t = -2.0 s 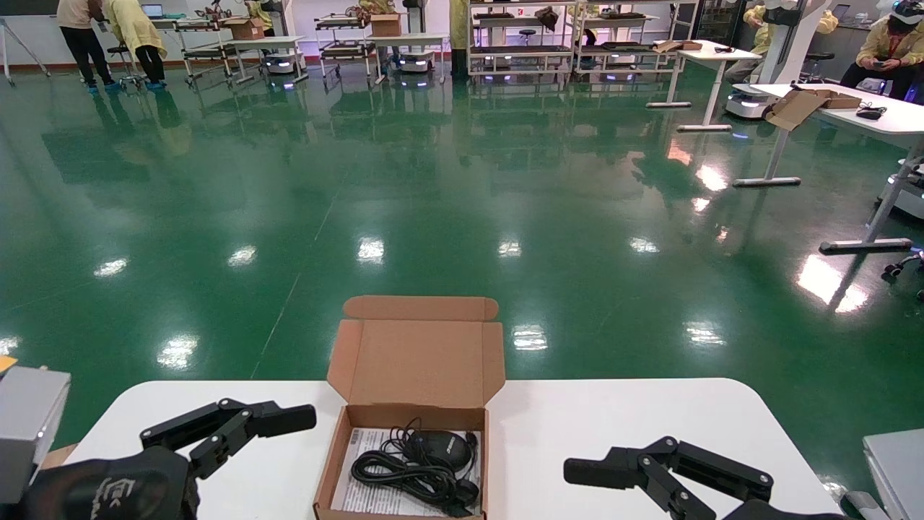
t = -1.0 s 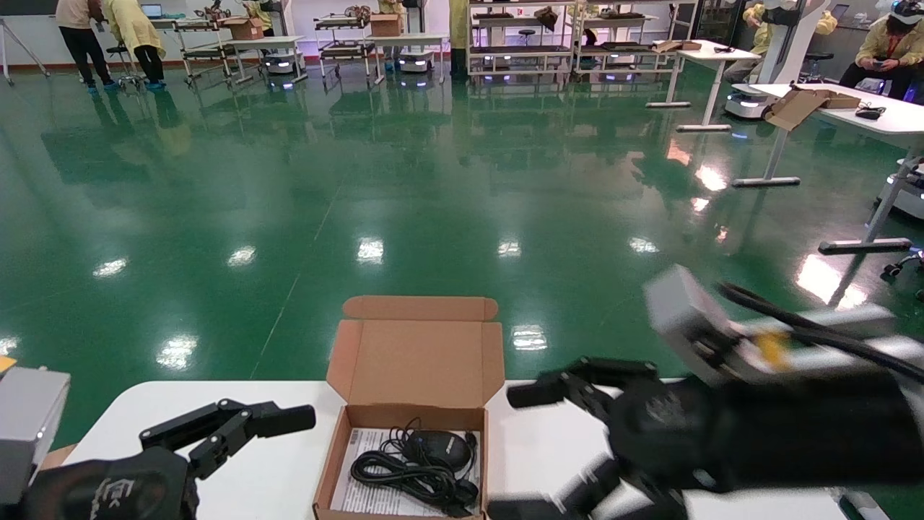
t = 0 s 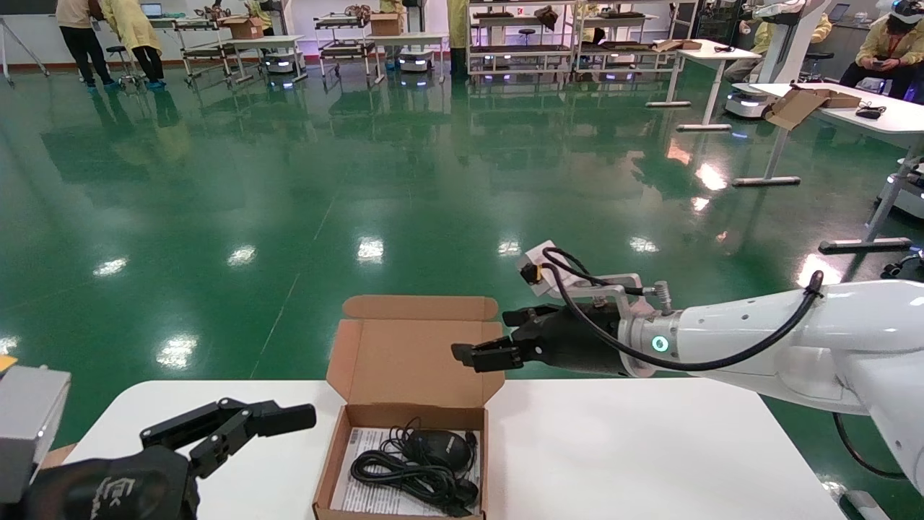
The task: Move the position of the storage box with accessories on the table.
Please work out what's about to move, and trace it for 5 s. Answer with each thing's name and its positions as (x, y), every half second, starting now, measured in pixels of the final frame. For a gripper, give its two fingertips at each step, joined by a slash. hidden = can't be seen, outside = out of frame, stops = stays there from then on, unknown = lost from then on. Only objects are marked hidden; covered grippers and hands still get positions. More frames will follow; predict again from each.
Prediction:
open cardboard box with accessories: (411, 409) (411, 409) (411, 409) (411, 409) (411, 409) (411, 409) (413, 410) (426, 410) (440, 387) (494, 273) (601, 204)
robot's right gripper: (491, 357)/(528, 331) (564, 381)/(608, 365) (504, 394)/(551, 393) (480, 432)/(529, 433) (476, 451)/(525, 453) (479, 458)/(523, 461) (487, 456)/(515, 458) (501, 455)/(511, 456) (514, 420)/(517, 420) (577, 305)/(580, 305) (694, 228)/(697, 228)

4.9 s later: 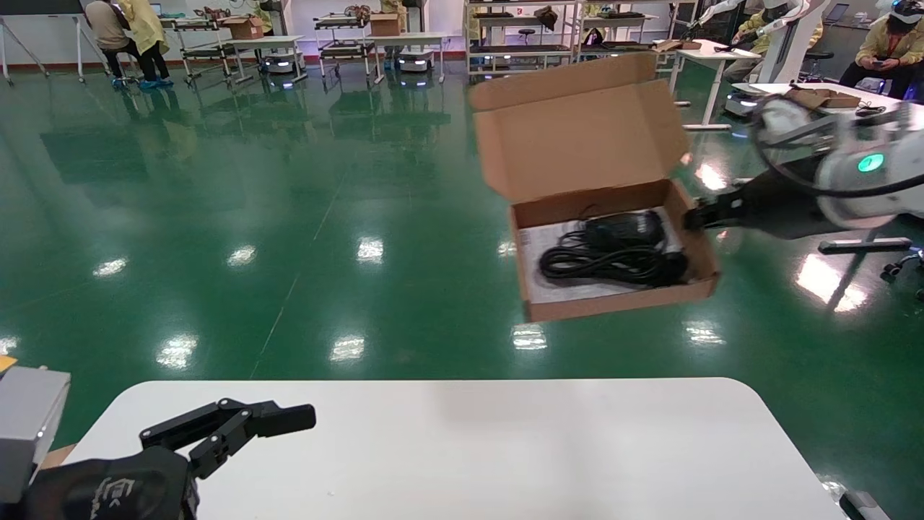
open cardboard box with accessories: (593, 188) (631, 270) (668, 353) (706, 381) (722, 380) (709, 386) (714, 394) (707, 391) (705, 384) (705, 392) (706, 399)
robot's right gripper: (672, 235)/(675, 235) (747, 253)/(750, 253) (772, 351)/(775, 351) (799, 400)/(802, 400) (814, 412)/(817, 412) (794, 424)/(797, 424) (802, 438)/(805, 438) (795, 431)/(798, 431) (793, 423)/(796, 423) (794, 417)/(803, 416) (788, 371)/(818, 370)

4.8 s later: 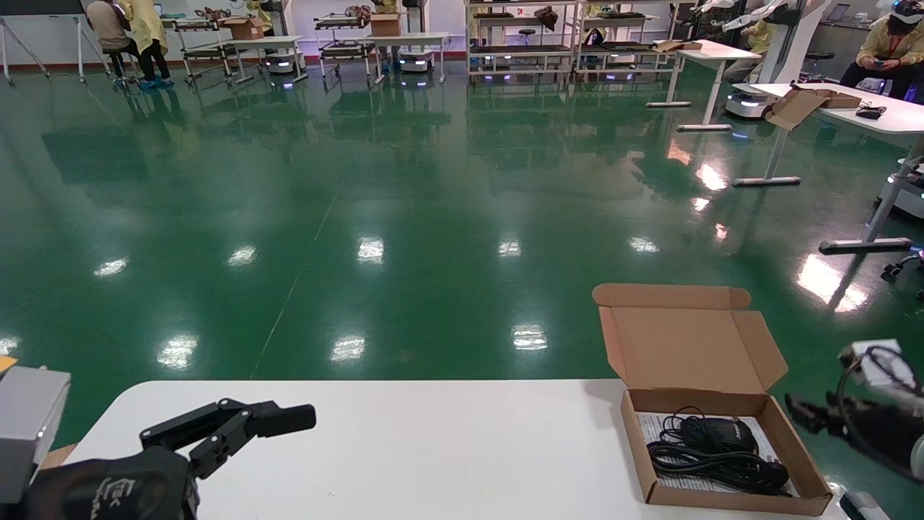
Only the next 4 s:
robot's right gripper: (793, 395)/(814, 394) (769, 318)/(811, 325) (754, 229)/(788, 254) (728, 220)/(761, 242) (674, 230)/(705, 236) (624, 293)/(651, 269) (586, 472)/(600, 382) outside outside

